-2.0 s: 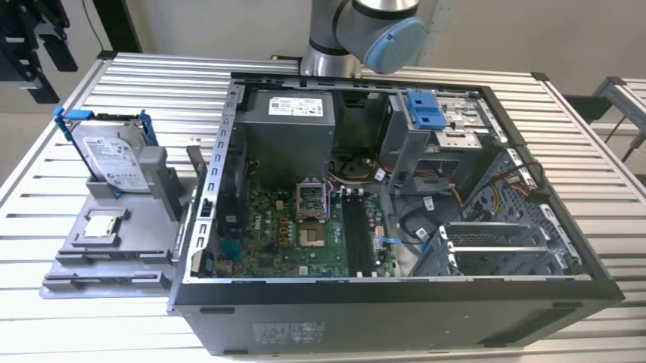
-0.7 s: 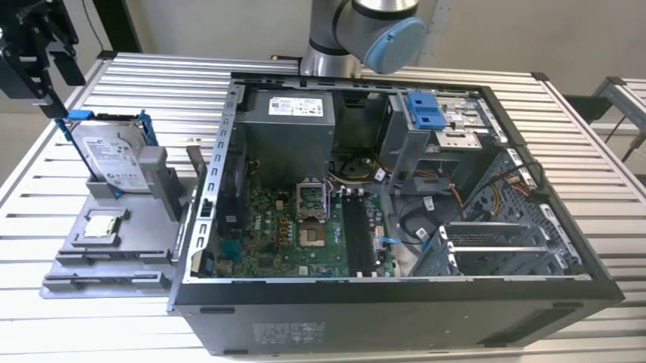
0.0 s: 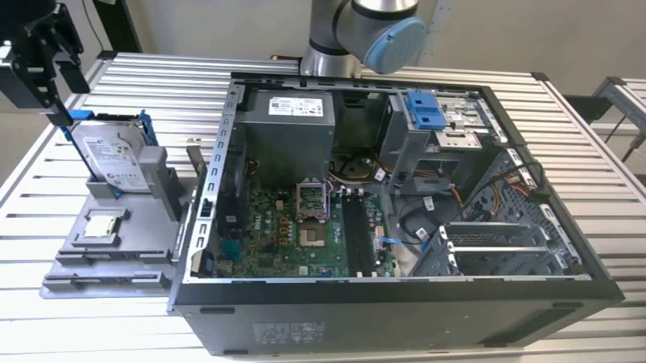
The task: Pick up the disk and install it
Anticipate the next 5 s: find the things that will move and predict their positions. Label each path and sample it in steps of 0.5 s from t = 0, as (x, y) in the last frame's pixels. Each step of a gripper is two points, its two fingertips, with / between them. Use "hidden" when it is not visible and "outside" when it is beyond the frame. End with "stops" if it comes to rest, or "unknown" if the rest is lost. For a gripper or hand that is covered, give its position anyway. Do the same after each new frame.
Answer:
gripper: (98, 89)/(78, 130) (101, 94)/(81, 135) (104, 99)/(85, 139) (107, 103)/(87, 143) (108, 108)/(88, 148) (110, 113)/(91, 153) (112, 117)/(93, 157) (114, 120)/(95, 160) stops

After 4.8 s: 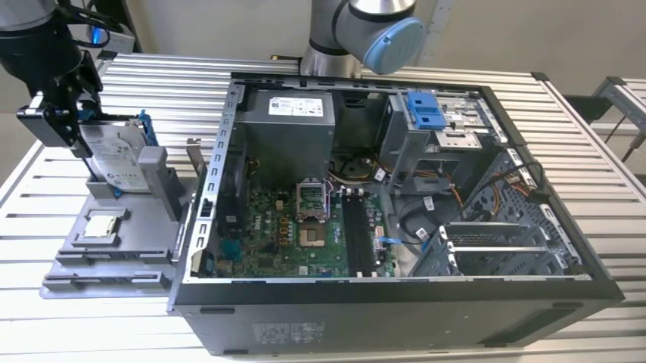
gripper: (115, 121)/(96, 162) (115, 121)/(96, 162) (110, 147)/(110, 147) stops

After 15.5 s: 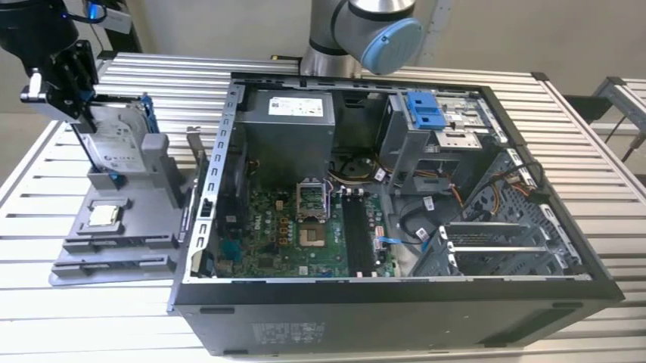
hard drive in blue caddy: (115, 136) (113, 132) (109, 126) (104, 120) (103, 117) (102, 115) (101, 111) (100, 103) (96, 93) (93, 85) (90, 78)
gripper: (108, 130)/(108, 130) (105, 127)/(105, 127) (98, 119)/(98, 119) (93, 111)/(93, 111) (91, 109)/(91, 109) (90, 107)/(90, 107) (90, 103)/(90, 103) (92, 100)/(92, 100) (85, 88)/(85, 88) (78, 76)/(78, 76) (78, 75)/(78, 75)

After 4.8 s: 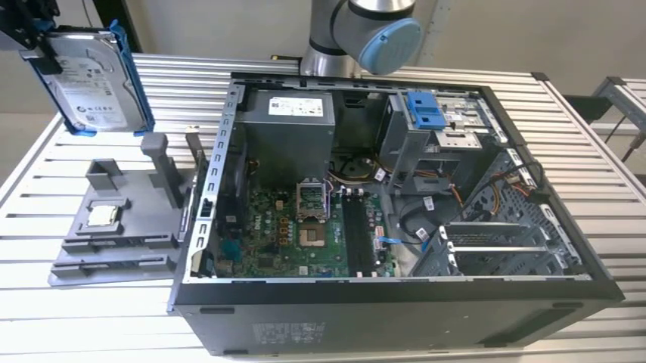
hard drive in blue caddy: (91, 81) (88, 74) (84, 68) (80, 61) (76, 54) (76, 52) (76, 52) (75, 51) (73, 48) (71, 44) (69, 40)
gripper: (78, 75)/(78, 75) (77, 73)/(77, 73) (70, 60)/(70, 60) (66, 52)/(66, 52) (63, 47)/(63, 47) (62, 45)/(62, 45) (62, 45)/(62, 45) (62, 45)/(62, 45) (60, 41)/(60, 41) (56, 34)/(56, 34) (56, 34)/(56, 34)

